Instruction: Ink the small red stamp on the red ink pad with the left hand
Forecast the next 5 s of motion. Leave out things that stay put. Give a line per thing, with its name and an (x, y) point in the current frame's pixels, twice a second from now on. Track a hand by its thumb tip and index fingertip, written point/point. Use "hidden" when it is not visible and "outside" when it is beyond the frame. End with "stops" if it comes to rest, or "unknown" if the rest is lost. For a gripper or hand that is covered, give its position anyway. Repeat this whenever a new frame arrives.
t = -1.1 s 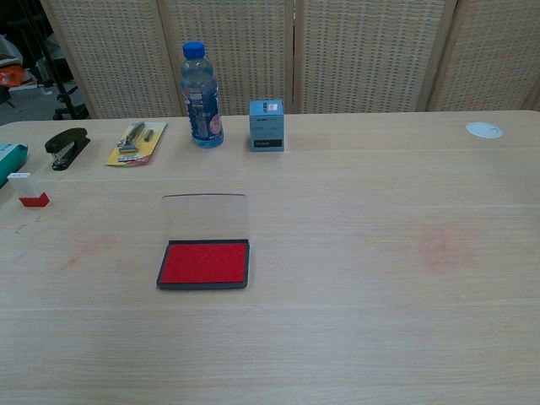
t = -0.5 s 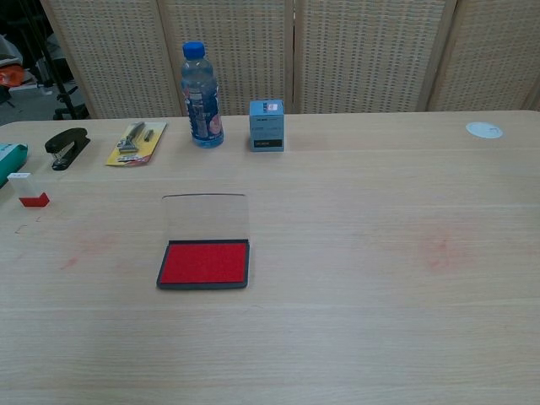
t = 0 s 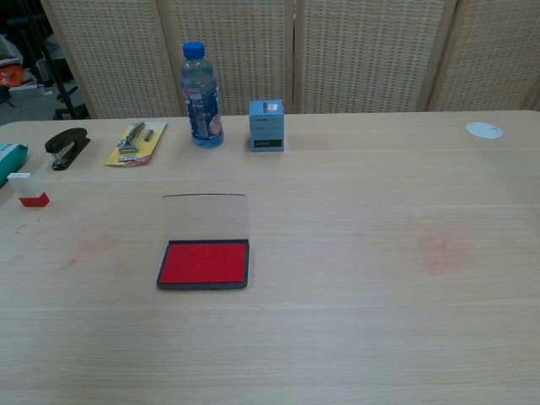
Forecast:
small white and red stamp: (29, 190) (29, 190) (29, 190) (29, 190) (29, 190) (28, 189) (34, 178) (66, 152) (97, 163) (121, 210) (175, 230)
left robot hand: outside outside (0, 184)/(21, 163) (3, 187)/(25, 171) (15, 185)/(28, 173) (20, 182)/(26, 175) (26, 171)/(31, 163) (53, 145)/(62, 136) (80, 155)/(93, 144) (107, 203)/(121, 193) (165, 224)/(174, 216)

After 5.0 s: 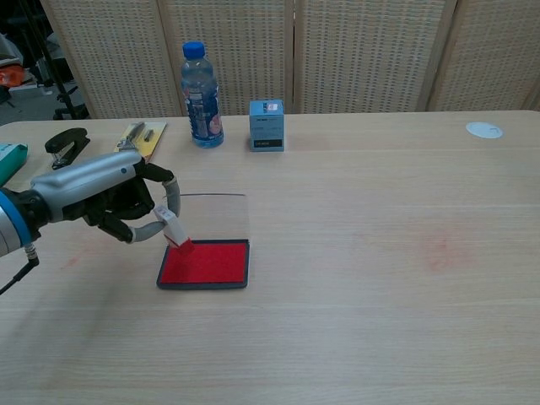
small white and red stamp: (175, 230) (186, 235) (189, 246) (189, 247) (187, 245) (168, 212) (120, 186) (72, 181) (75, 197) (83, 206) (84, 205)
left robot hand: (165, 224)/(174, 216) (177, 230)/(186, 221) (181, 240)/(190, 232) (182, 245)/(192, 236) (180, 245)/(189, 236) (161, 211)/(170, 201) (113, 184)/(123, 174) (66, 180)/(75, 169) (69, 195)/(76, 185) (77, 206)/(82, 195) (79, 201)/(85, 189)

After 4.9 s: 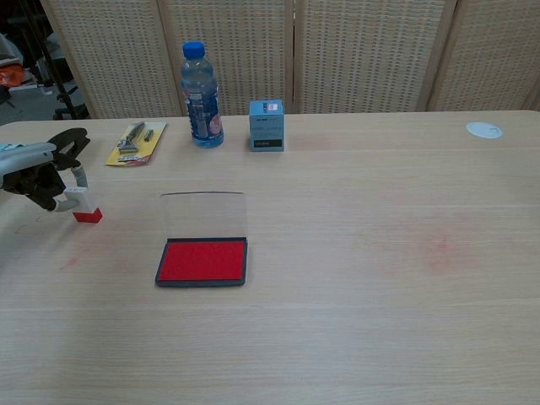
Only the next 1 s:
left robot hand: (78, 202)/(84, 190) (82, 197)/(92, 186) (62, 180)/(82, 150)

